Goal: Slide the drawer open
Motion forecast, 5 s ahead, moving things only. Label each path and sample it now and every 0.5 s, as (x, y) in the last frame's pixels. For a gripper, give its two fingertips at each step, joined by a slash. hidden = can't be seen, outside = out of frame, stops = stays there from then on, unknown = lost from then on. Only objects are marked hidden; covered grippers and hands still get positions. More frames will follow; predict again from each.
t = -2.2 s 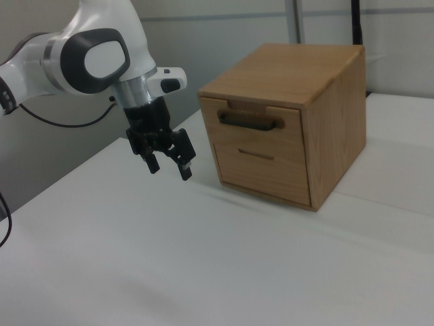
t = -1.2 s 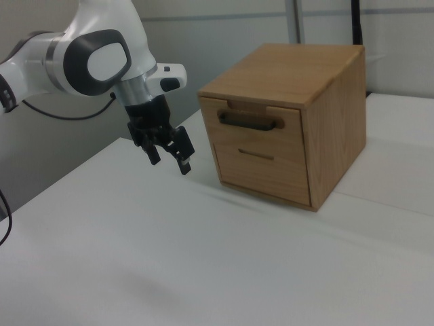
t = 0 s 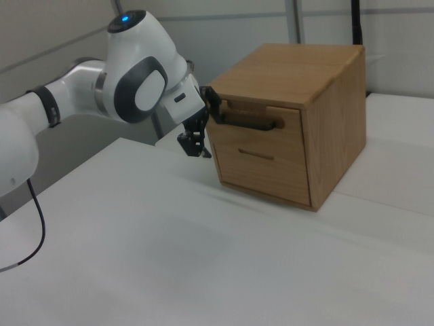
wooden drawer with black handle: (256, 129) (256, 129) (256, 129) (255, 129) (255, 130) (252, 133) (248, 138) (242, 144) (235, 151) (228, 158) (227, 158)
gripper: (209, 156)/(222, 125) (233, 148)/(240, 115) (239, 147)/(244, 115) (244, 143)/(247, 119) (240, 132)/(241, 125) (240, 132)/(241, 125) (230, 142)/(231, 135) (215, 157)/(216, 150) (206, 173)/(208, 166) (196, 185)/(198, 178) (192, 190)/(194, 182)

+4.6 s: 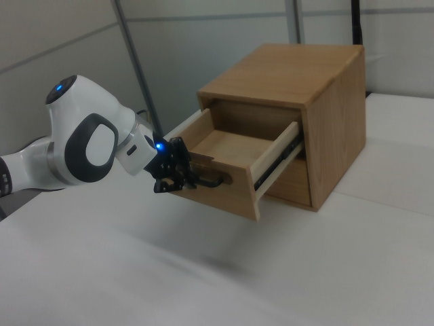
gripper: (195, 187)/(197, 180) (191, 192)/(194, 182) (184, 195)/(191, 166) (180, 181)/(181, 148) (168, 183)/(148, 164) (161, 190)/(130, 181) (160, 186)/(128, 180) (165, 183)/(132, 178) stops

